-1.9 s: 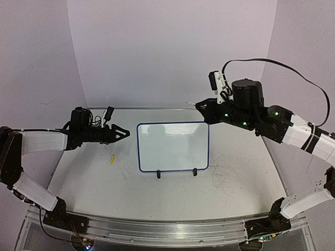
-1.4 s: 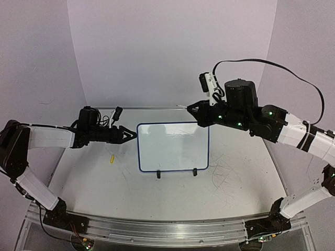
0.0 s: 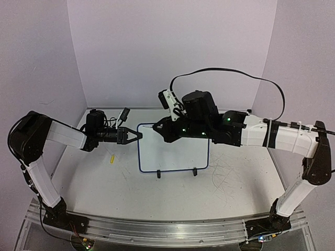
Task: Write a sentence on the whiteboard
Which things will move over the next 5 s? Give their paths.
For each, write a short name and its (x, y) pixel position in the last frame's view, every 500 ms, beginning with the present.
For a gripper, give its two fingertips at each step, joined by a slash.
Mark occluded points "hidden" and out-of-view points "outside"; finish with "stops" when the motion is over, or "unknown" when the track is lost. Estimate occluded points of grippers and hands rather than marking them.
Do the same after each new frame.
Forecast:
white marker with yellow tip: (153, 127) (150, 127) (150, 131) (148, 132) (147, 132) (145, 133) (143, 132) hidden hidden hidden hidden
right gripper: (153, 125)/(153, 129) (149, 126)/(149, 129) (149, 130)/(149, 133) (147, 130)/(147, 133) (145, 131)/(144, 134) (143, 132)/(142, 135) (141, 133)/(141, 136) (141, 136)/(140, 139) (139, 136)/(138, 138) stops

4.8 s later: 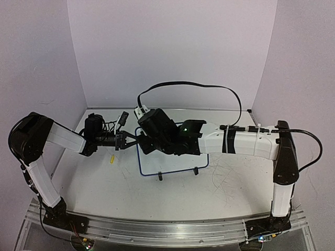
right gripper: (137, 135)/(137, 138) (138, 135)/(138, 138) (139, 135)/(139, 138) (139, 136)/(138, 138) (139, 136)/(138, 139) (140, 138)/(139, 141) (141, 142)/(140, 144) (141, 144)/(141, 146) (141, 141)/(141, 144) (142, 137)/(141, 140) (142, 134)/(141, 137)

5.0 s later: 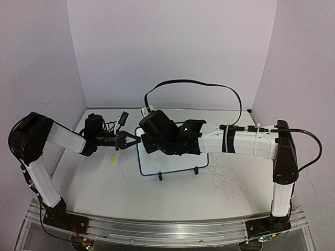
right gripper: (142, 134)/(141, 136) (143, 136)/(143, 139) (145, 140)/(144, 142) (146, 143)/(145, 145) (146, 141)/(145, 143) (146, 134)/(145, 137) (149, 135)/(149, 137) (154, 139)/(153, 141) (153, 137)/(153, 139) stops

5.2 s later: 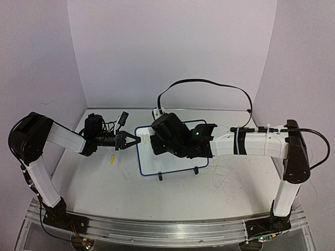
right gripper: (151, 135)/(150, 138) (151, 137)/(151, 140) (151, 139)/(151, 142) (152, 140)/(151, 142) (152, 134)/(152, 136) (152, 135)/(152, 138) (154, 139)/(153, 141) (154, 140)/(154, 142) (156, 139)/(155, 141) (159, 134)/(158, 136) (160, 135)/(159, 137)

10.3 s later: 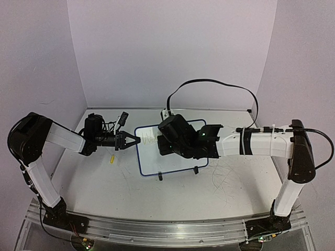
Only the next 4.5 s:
right gripper: (158, 135)/(158, 138) (158, 134)/(158, 136) (168, 133)/(168, 136) (170, 132)/(169, 135) (167, 131)/(166, 134) (166, 132)/(166, 134) (167, 133)/(167, 136) (167, 135)/(167, 137) stops

